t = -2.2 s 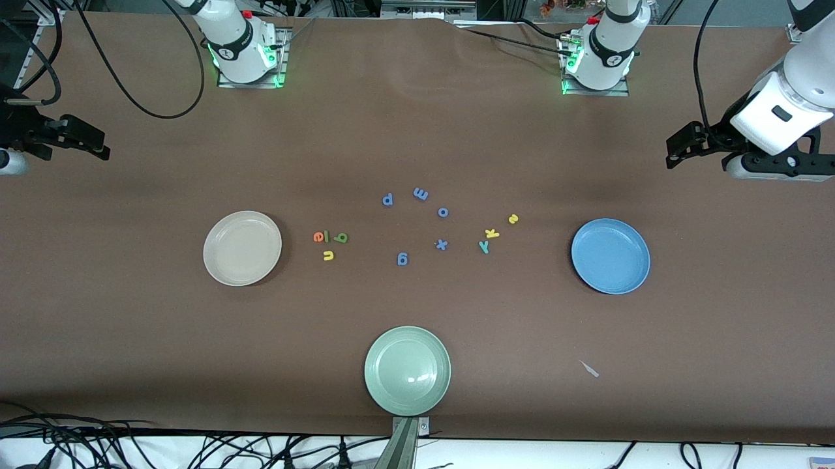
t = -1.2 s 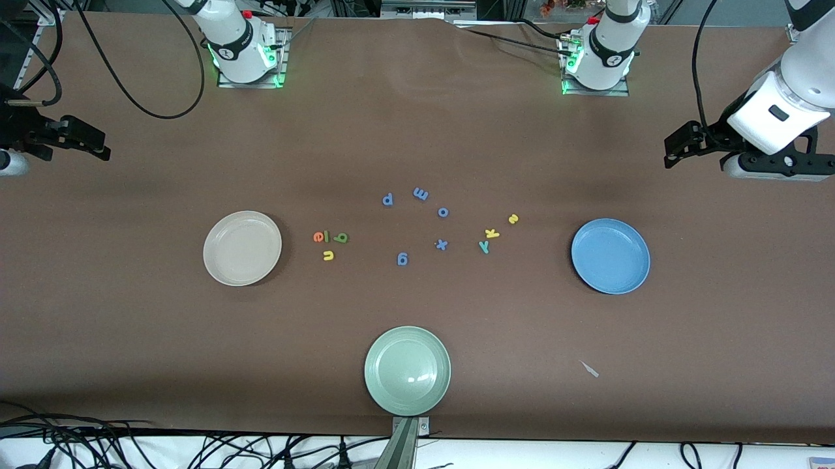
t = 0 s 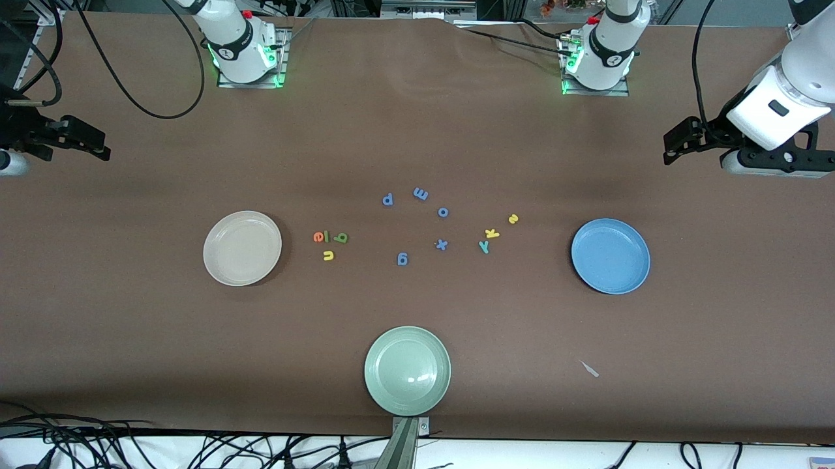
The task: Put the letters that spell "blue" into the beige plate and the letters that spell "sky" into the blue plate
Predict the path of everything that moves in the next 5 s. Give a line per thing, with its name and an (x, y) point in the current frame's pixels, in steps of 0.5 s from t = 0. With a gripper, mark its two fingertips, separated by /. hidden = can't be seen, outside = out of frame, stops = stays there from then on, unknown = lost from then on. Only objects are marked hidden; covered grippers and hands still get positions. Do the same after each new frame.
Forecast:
robot's left gripper: (667, 159)/(718, 162) (667, 159)/(718, 162) (667, 159)/(718, 162) (666, 159)/(718, 162) (666, 159)/(717, 162) (666, 159)/(717, 162) (666, 159)/(717, 162) (666, 159)/(717, 162) (666, 159)/(717, 162) (656, 164)/(707, 168) (575, 188)/(618, 200)

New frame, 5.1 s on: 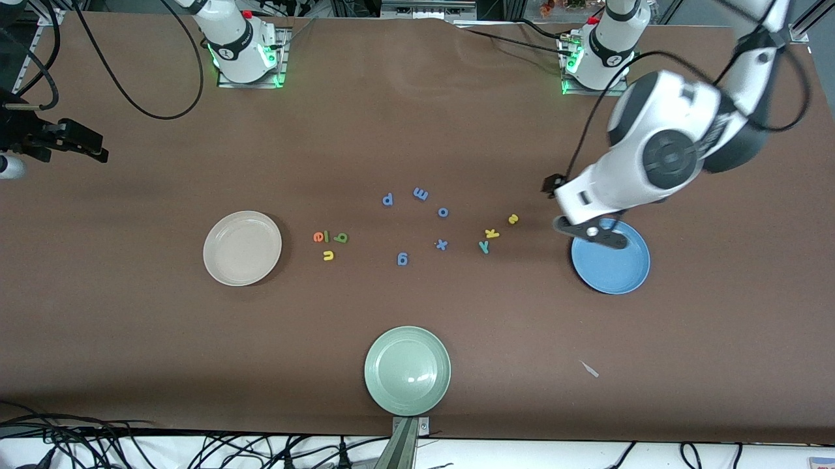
yellow letter k: (492, 233) (492, 233) hidden (492, 233) (492, 233) (492, 233) hidden hidden hidden (594, 243) (595, 243)
robot's left gripper: (552, 194)/(593, 207) (500, 203)/(533, 224) (487, 205)/(512, 230) (479, 203)/(499, 229) (482, 212)/(499, 237) (483, 220)/(494, 239) (487, 228)/(491, 235) (531, 233)/(536, 241) (597, 239)/(602, 246) (575, 221)/(596, 248) (530, 207)/(558, 229)
robot's right gripper: (52, 157)/(104, 157) (84, 171)/(134, 168) (121, 190)/(168, 185) (189, 224)/(230, 221) (261, 240)/(297, 239) (284, 237)/(317, 237) (292, 242)/(324, 242) (297, 243)/(326, 244) (298, 241)/(326, 242) (290, 242)/(319, 242) (285, 241)/(315, 242)

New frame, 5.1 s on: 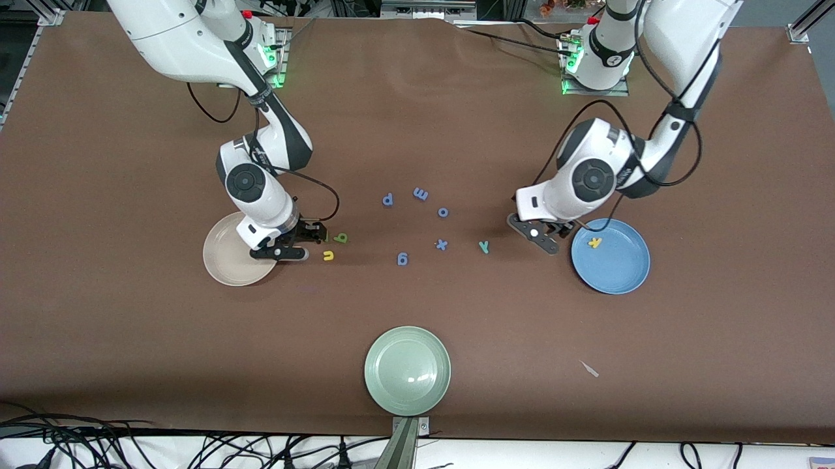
robot's left gripper: (522, 207)/(549, 228) (500, 202)/(525, 222) (503, 208)/(523, 222) (509, 216)/(516, 220) (534, 223)/(541, 227) (592, 237)/(599, 242) (599, 234)/(613, 243) (557, 225)/(587, 245) (498, 219)/(532, 228) (468, 223)/(502, 223) (467, 234)/(495, 232)
robot's right gripper: (287, 241)/(317, 241) (296, 240)/(325, 240) (295, 240)/(324, 241) (291, 245)/(320, 245) (292, 244)/(321, 246) (298, 240)/(325, 243) (306, 240)/(321, 242) (301, 239)/(313, 239) (254, 243)/(268, 242) (245, 242)/(267, 240) (286, 237)/(312, 237)

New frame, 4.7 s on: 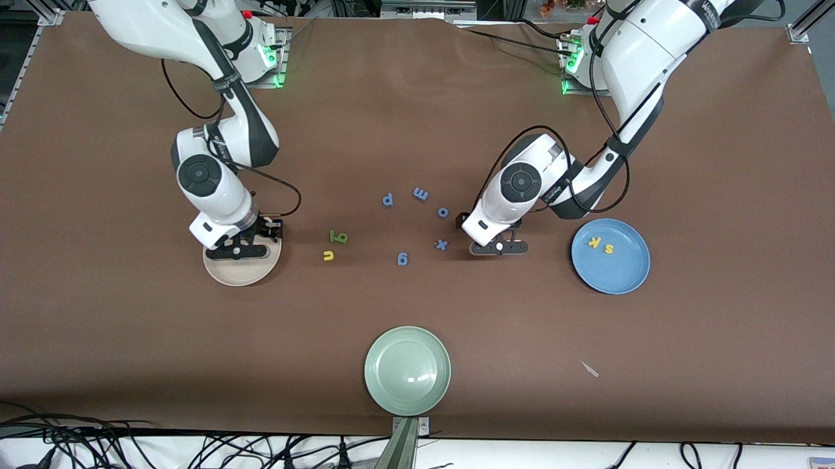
yellow letter u: (327, 255) (327, 255) (327, 255) (327, 255) (327, 256) (318, 258) (308, 259) hidden hidden hidden (248, 229)
robot's left gripper: (466, 228)/(499, 227) (471, 236)/(493, 234) (474, 239)/(493, 237) (476, 240)/(489, 239) (478, 241)/(487, 240) (504, 248)/(513, 247) (559, 242)/(569, 244) (597, 239)/(610, 243) (580, 235)/(614, 246) (577, 241)/(612, 254) (595, 244)/(639, 258)
robot's right gripper: (251, 241)/(275, 240) (299, 239)/(324, 240) (311, 251)/(336, 253) (314, 254)/(338, 256) (318, 256)/(335, 257) (320, 259)/(329, 260) (275, 259)/(285, 258) (243, 243)/(259, 241) (254, 245)/(278, 245) (302, 238)/(324, 241) (316, 227)/(338, 229)

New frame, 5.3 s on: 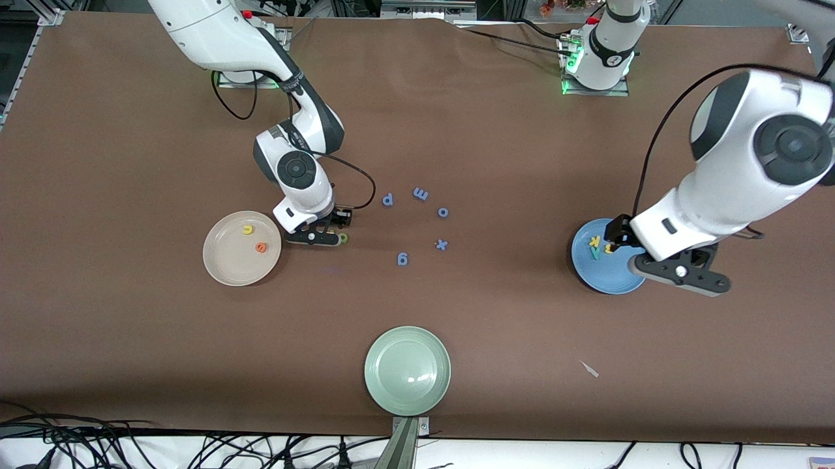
robot's left gripper: (616, 245)/(667, 259) (656, 211)/(712, 217) (680, 179)/(732, 177) (676, 175)/(728, 174) stops
robot's right gripper: (317, 224)/(340, 226) (317, 223)/(340, 225) (311, 231)/(334, 231) (308, 234)/(331, 235) (310, 237)/(329, 237) (316, 237)/(324, 238) (319, 240)/(322, 240) (264, 246)/(267, 245) (240, 241)/(257, 240) (270, 242)/(294, 242) (313, 246)/(335, 249)

